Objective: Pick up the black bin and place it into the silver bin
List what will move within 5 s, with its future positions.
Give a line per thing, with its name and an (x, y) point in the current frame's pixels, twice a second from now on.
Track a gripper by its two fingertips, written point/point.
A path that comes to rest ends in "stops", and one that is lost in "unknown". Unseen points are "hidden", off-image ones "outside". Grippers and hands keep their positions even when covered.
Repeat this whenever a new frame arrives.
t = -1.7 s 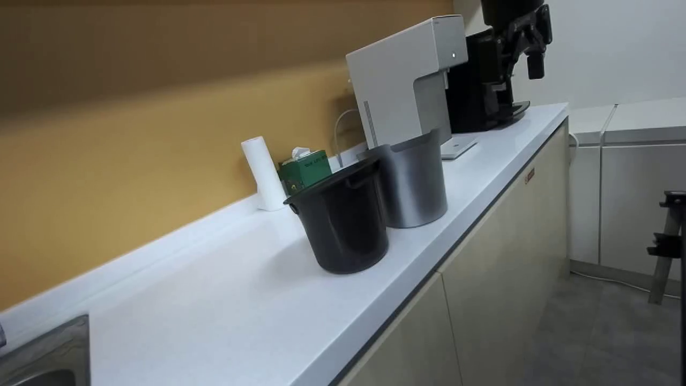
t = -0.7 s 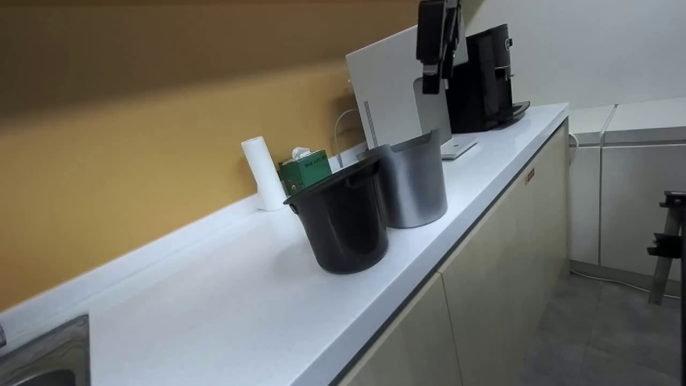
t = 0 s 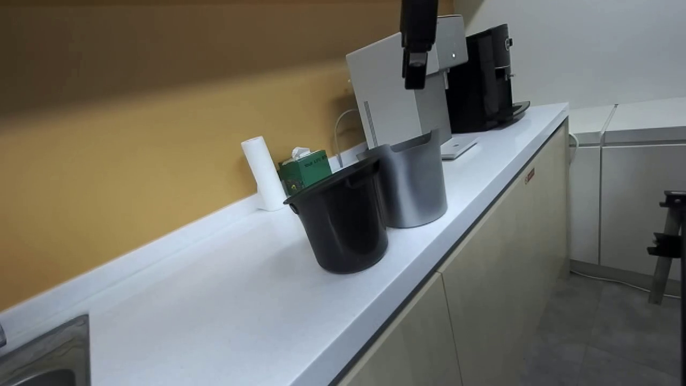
gripper: (408, 76)/(414, 87) (368, 100)/(401, 106) (301, 137)/(346, 142) (257, 146)/(286, 154) (264, 142)/(290, 150) (263, 145)/(298, 146) (272, 145)/(308, 143) (295, 142)/(328, 140) (323, 147)/(356, 143) (330, 137)/(365, 131) (327, 161)/(371, 152)

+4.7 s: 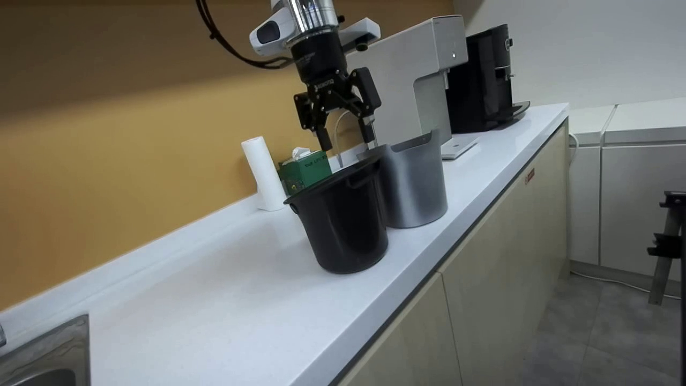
black bin: (340, 214) (340, 214) (340, 214) (340, 214) (340, 214) (340, 214) (340, 214) (340, 214) (340, 214) (340, 206) (340, 196)
gripper: (328, 149)/(367, 142) (320, 163)/(365, 158) (306, 171)/(352, 170) (289, 166)/(334, 171) (301, 165)/(344, 169) (311, 179)/(352, 181) (315, 185)/(354, 185) (317, 198)/(355, 196) (322, 203)/(347, 202) (332, 203)/(342, 203) (334, 200)/(334, 200)

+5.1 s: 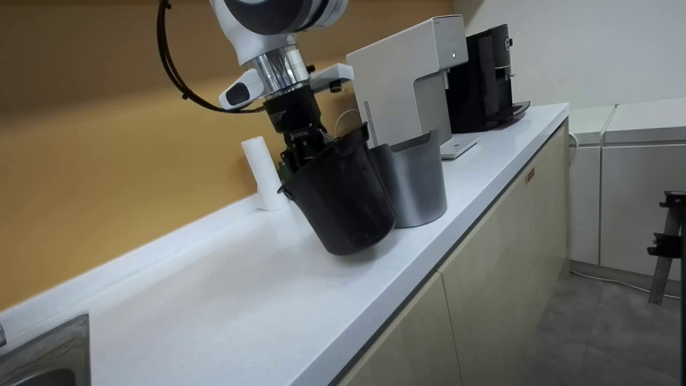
black bin: (340, 193) (305, 147) (293, 112) (293, 107) (300, 92) (326, 75) (355, 60) (358, 62) (371, 66) (376, 75) (380, 85)
gripper: (330, 195)/(330, 195) (298, 157)/(298, 157) (285, 113)/(285, 113) (290, 118)/(290, 118) (300, 101)/(300, 101) (326, 75)/(326, 75) (357, 61)/(357, 61) (356, 70)/(356, 70) (373, 78)/(373, 78) (379, 93)/(379, 93) (375, 103)/(375, 103)

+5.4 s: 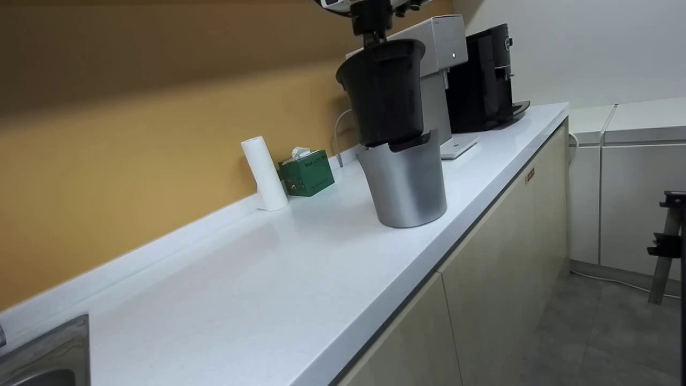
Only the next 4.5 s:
black bin: (384, 92) (391, 100) (396, 107) (396, 115) (396, 123) (401, 138) (408, 156) (412, 167) (414, 175) (414, 175)
gripper: (380, 101)/(380, 101) (391, 102)/(391, 102) (394, 104)/(394, 104) (391, 107)/(391, 107) (388, 113)/(388, 113) (398, 128)/(398, 128) (404, 139)/(405, 140) (404, 136)/(405, 145) (382, 108)/(380, 120) (373, 81)/(373, 91)

